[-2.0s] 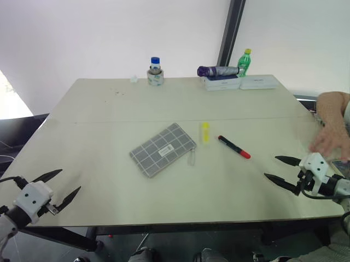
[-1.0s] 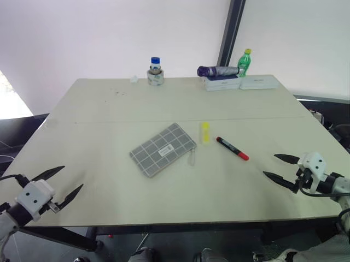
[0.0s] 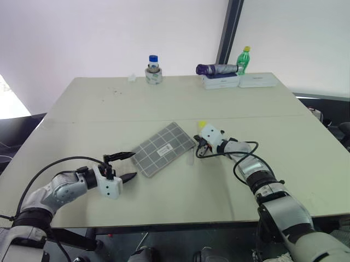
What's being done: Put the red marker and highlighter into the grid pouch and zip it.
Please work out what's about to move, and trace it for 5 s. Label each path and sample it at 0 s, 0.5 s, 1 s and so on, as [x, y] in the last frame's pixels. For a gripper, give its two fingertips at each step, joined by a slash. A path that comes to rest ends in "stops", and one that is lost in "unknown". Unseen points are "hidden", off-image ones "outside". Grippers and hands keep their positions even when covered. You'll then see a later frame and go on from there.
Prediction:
gray grid pouch: [163, 150] [159, 149] [154, 149] [152, 149] [152, 148] [153, 148] [156, 148] [158, 148] [154, 146] [153, 145] [151, 145]
left gripper: [136, 153]/[137, 173] [140, 155]/[140, 168] [143, 158]/[141, 165] [145, 159]/[141, 163] [144, 158]/[142, 162] [145, 157]/[142, 161] [147, 156]/[145, 160] [148, 155]/[146, 160] [146, 153]/[145, 158] [145, 152]/[143, 157] [143, 152]/[142, 157]
right gripper: [196, 135]/[194, 137] [191, 137]/[189, 140] [187, 139]/[184, 143] [184, 139]/[178, 147] [188, 145]/[178, 156] [177, 154]/[171, 160] [160, 164]/[157, 169] [159, 165]/[154, 173] [202, 144]/[188, 156] [215, 139]/[199, 148] [209, 141]/[194, 148]

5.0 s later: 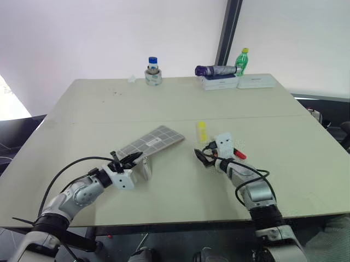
gray grid pouch: [151, 145] [151, 144] [152, 144] [154, 142] [156, 141] [159, 149] [161, 153] [160, 148] [160, 146] [162, 147] [164, 147]
yellow highlighter: [206, 135] [203, 134] [193, 132] [193, 147] [183, 147] [170, 156] hidden hidden hidden hidden hidden
red and black marker: [232, 148] [232, 148] [232, 148] [232, 148] [232, 148] [232, 148] [232, 148] [232, 148] [232, 148] [223, 152] [200, 162]
left gripper: [143, 152]/[142, 157] [144, 152]/[142, 157] [145, 152]/[143, 157] [146, 151]/[145, 156] [148, 151]/[146, 157] [150, 158]/[147, 163] [152, 162]/[149, 166] [148, 157]/[146, 162] [149, 156]/[147, 162] [151, 157]/[148, 162] [153, 156]/[150, 162]
right gripper: [209, 141]/[194, 148] [203, 136]/[189, 141] [196, 136]/[193, 139] [206, 150]/[200, 156] [194, 148]/[189, 156] [178, 151]/[177, 160] [179, 150]/[175, 166] [226, 147]/[216, 163] [259, 148]/[242, 160] [238, 154]/[226, 162] [214, 166]/[211, 172]

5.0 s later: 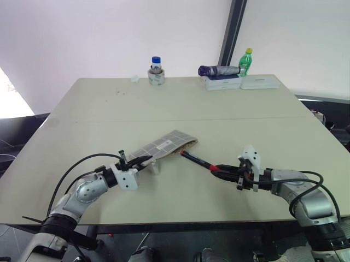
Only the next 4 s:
gray grid pouch: [164, 147] [167, 150] [168, 153] [173, 152] [176, 149] [177, 149] [176, 149] [178, 150] [173, 153]
red and black marker: [200, 162] [188, 157] [172, 157] hidden hidden hidden hidden hidden hidden
left gripper: [153, 156]/[150, 162] [156, 160]/[154, 165] [159, 162]/[156, 166] [162, 160]/[158, 165] [166, 155]/[163, 161] [167, 153]/[165, 159] [166, 157]/[164, 162] [159, 154]/[157, 163] [119, 144]/[133, 163]
right gripper: [214, 166]/[211, 172] [199, 157]/[195, 163] [177, 156]/[175, 162] [192, 152]/[184, 173] [186, 164]/[177, 179] [163, 165]/[154, 174] [184, 165]/[181, 167] [214, 148]/[212, 150] [224, 159]/[217, 176]

